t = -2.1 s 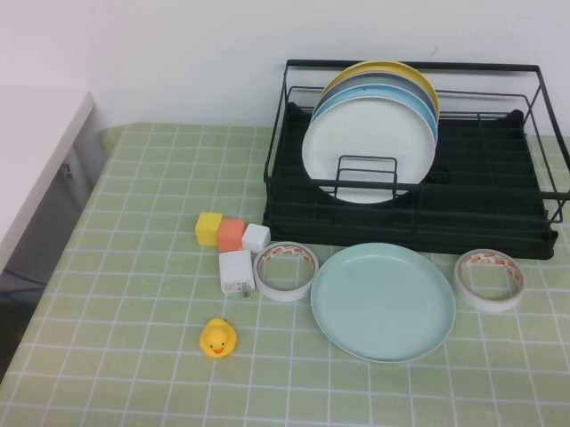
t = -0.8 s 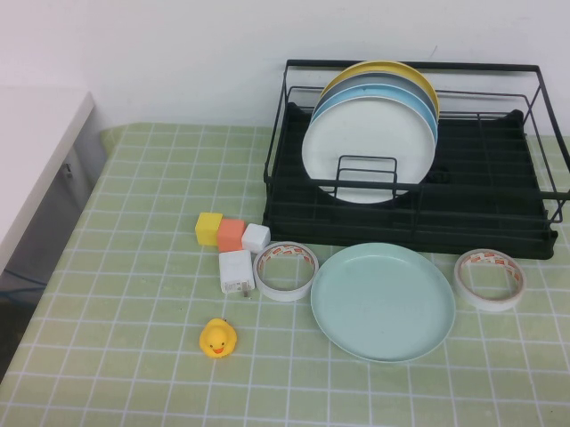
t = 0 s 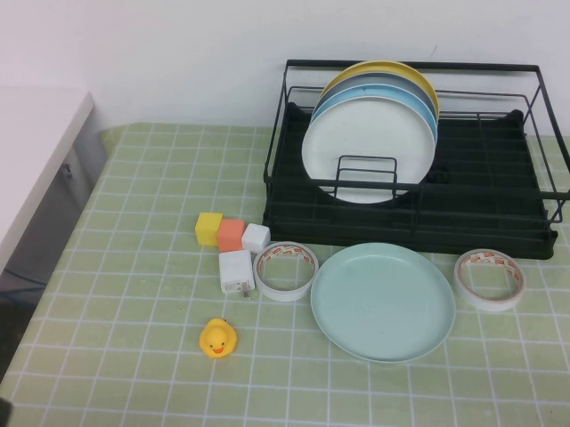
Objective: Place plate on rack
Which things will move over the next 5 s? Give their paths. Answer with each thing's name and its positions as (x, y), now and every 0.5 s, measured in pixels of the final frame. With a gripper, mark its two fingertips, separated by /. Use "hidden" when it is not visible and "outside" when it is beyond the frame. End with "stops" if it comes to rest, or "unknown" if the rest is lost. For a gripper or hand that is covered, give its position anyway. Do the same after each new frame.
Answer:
pale green plate: (383, 302) (383, 302) (383, 302) (383, 302) (383, 302) (383, 302) (383, 302) (384, 303) (403, 305) (427, 296) (414, 316)
robot's left gripper: outside outside (57, 343)/(57, 343) (145, 255)/(145, 255) (266, 286)/(266, 286) (313, 324)/(355, 332) (316, 311)/(350, 314) (320, 312)/(332, 312) (339, 321)/(339, 321) (355, 294)/(355, 294) (328, 302)/(328, 302)

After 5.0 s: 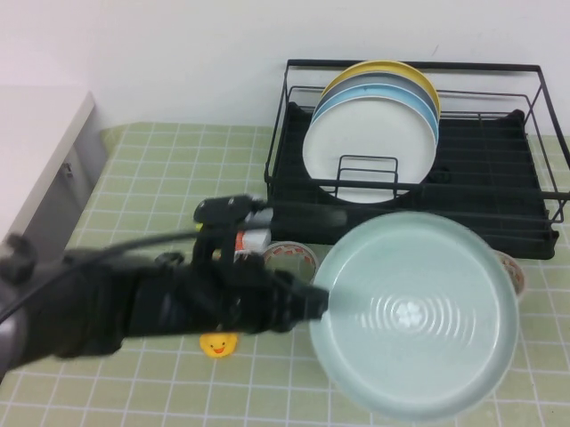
pale green plate: (414, 316) (405, 338) (407, 325) (410, 262) (412, 144) (399, 80) (392, 91) (381, 117) (374, 133) (373, 146) (361, 162)
robot's left gripper: (328, 302)/(328, 302) (312, 318)/(312, 318) (315, 307)/(316, 307) (289, 259)/(329, 269) (168, 166)/(183, 166) (178, 337)/(178, 337) (197, 364)/(197, 364) (197, 365)/(197, 365) (201, 367)/(201, 367) (223, 384)/(224, 384) (228, 396)/(228, 396)
robot's right gripper: outside (477, 288)/(496, 278) (469, 324)/(473, 320) (471, 280)/(474, 276) (479, 138)/(483, 133) (452, 45)/(457, 40) (433, 92)/(437, 87) (423, 97)/(427, 91) (409, 113)/(424, 98) (421, 69)/(438, 50) (418, 61)/(431, 45)

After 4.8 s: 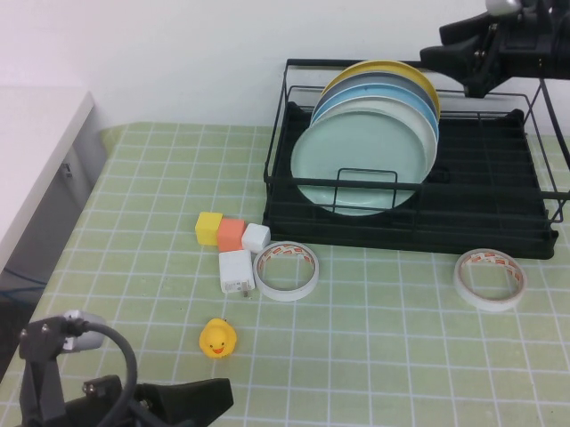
robot's left gripper: (227, 393)/(227, 393) (158, 339)/(158, 339) outside outside outside outside outside outside outside outside outside
robot's right gripper: (422, 58)/(439, 40) (446, 35)/(448, 33) outside outside outside outside outside outside outside stops

